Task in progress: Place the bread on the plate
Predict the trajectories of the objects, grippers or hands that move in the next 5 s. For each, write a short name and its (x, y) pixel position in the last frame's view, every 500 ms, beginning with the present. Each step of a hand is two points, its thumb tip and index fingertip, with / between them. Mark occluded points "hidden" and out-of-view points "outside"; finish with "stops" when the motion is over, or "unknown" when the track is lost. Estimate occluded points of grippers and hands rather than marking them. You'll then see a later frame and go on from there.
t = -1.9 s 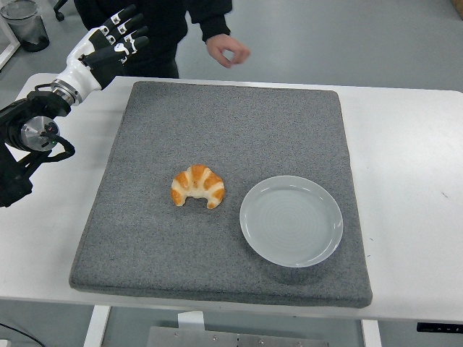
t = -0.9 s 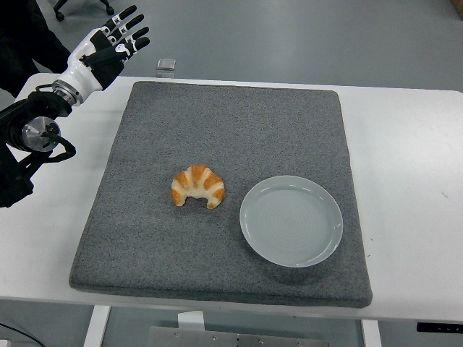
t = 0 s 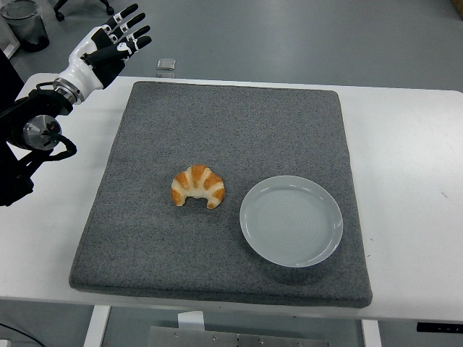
black and white robot hand: (150, 39)/(137, 6) (176, 47)/(162, 4) (196, 75)/(202, 15) (184, 132)/(207, 77) (188, 172)/(221, 122) (200, 190)/(236, 142) (198, 198)/(233, 152) (204, 200)/(234, 154) (207, 201)/(235, 155) (207, 200)/(233, 156) (208, 195)/(228, 168)

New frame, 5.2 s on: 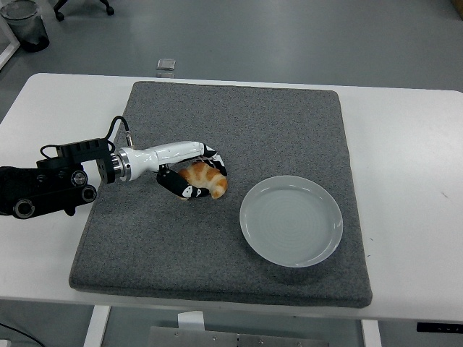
croissant: (202, 180) (199, 181) (184, 136) (169, 80) (182, 47) (254, 71) (317, 126) (311, 176) (300, 208) (295, 219) (293, 219)
black and white robot hand: (209, 192)/(226, 175) (207, 191)/(223, 176) (192, 147)/(208, 132) (179, 92)/(196, 75) (191, 62)/(211, 44) (262, 87)/(286, 71) (323, 141)/(351, 130) (317, 189)/(342, 181) (305, 219)/(328, 212) (301, 230)/(322, 221) (299, 231)/(320, 222)

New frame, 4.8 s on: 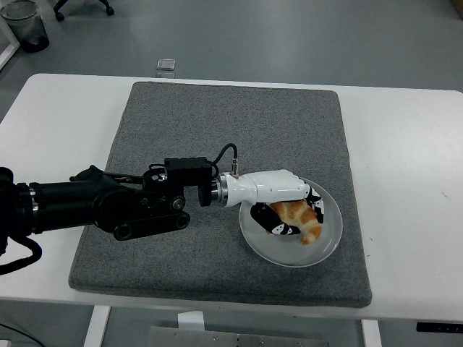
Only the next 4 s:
black and white robot hand: (300, 231)/(321, 223) (298, 231)/(319, 221) (297, 232)/(318, 223) (295, 234)/(322, 217) (287, 236)/(333, 198) (294, 217)/(333, 166) (295, 173)/(320, 111) (264, 81)/(262, 22) (211, 27)/(185, 0)

